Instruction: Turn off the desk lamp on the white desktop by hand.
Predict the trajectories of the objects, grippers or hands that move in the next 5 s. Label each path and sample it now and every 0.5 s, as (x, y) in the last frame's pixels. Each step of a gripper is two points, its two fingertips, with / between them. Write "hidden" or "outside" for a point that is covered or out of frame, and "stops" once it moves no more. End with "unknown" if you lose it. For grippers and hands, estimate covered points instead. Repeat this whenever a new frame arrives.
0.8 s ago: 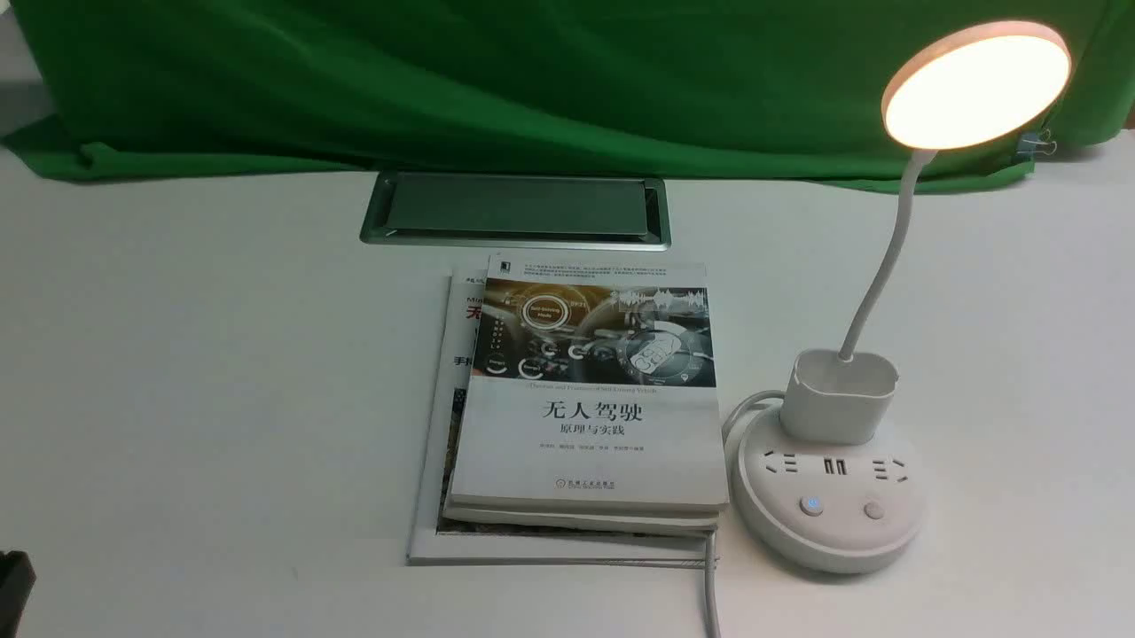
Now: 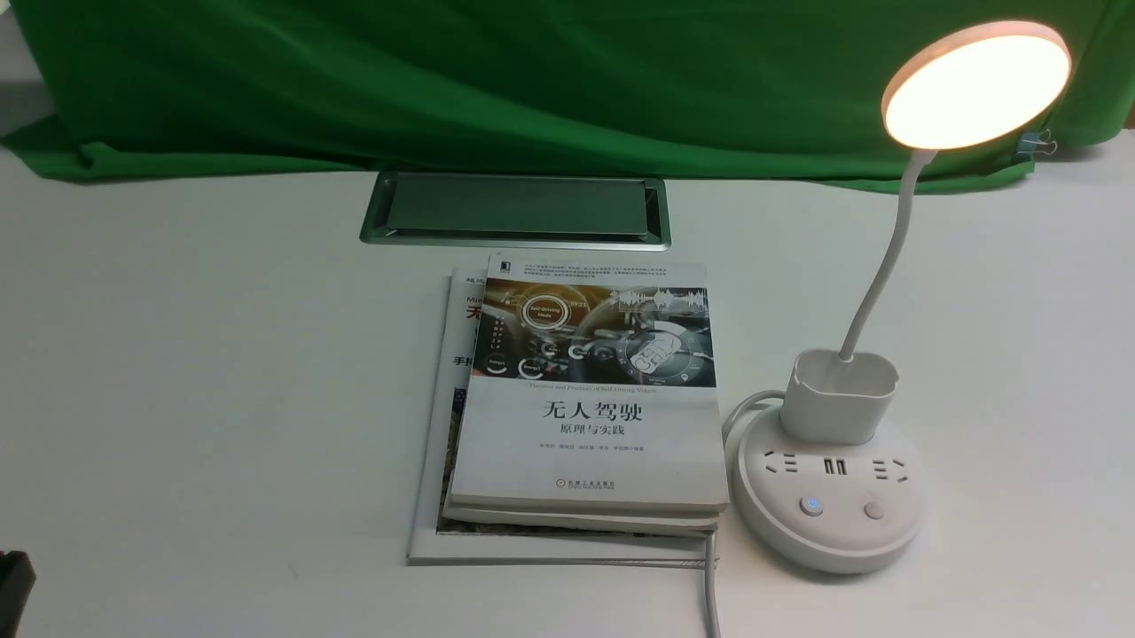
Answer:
robot's right gripper: outside outside outside (1043, 465)/(1049, 464) (883, 503)/(887, 502) (871, 490)/(875, 489) (860, 484)/(865, 484) (871, 498)/(875, 497) (874, 478)/(878, 477) (868, 501)/(872, 500) (899, 485)/(904, 484)

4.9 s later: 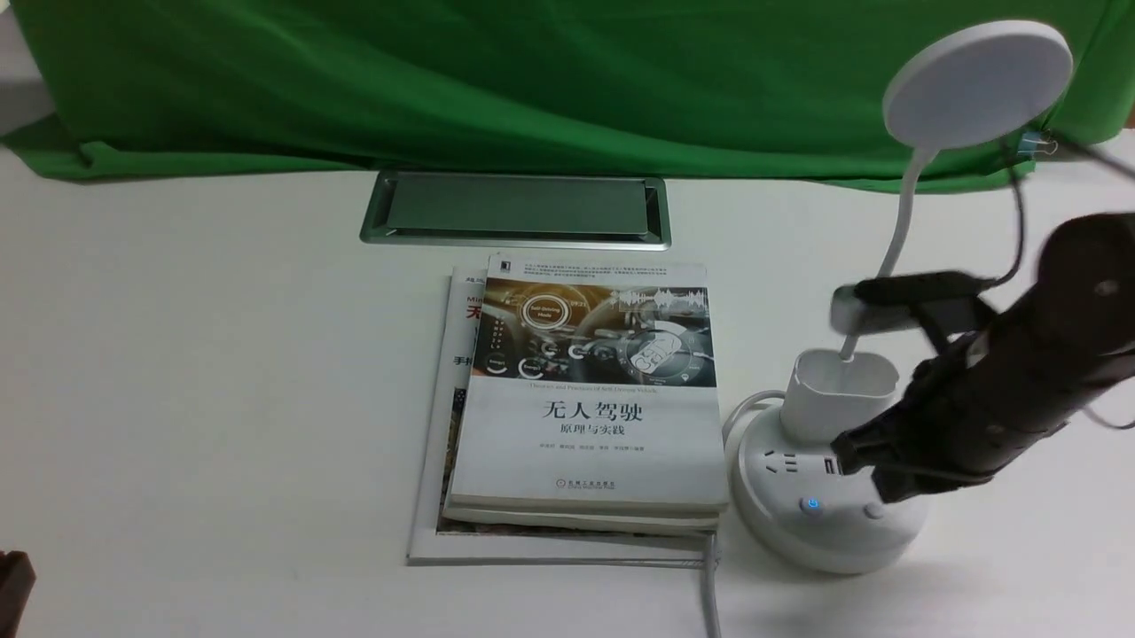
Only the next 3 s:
robot's right gripper: (881, 488)/(886, 487) (1028, 552)/(1034, 551) (1132, 460)/outside outside outside stops

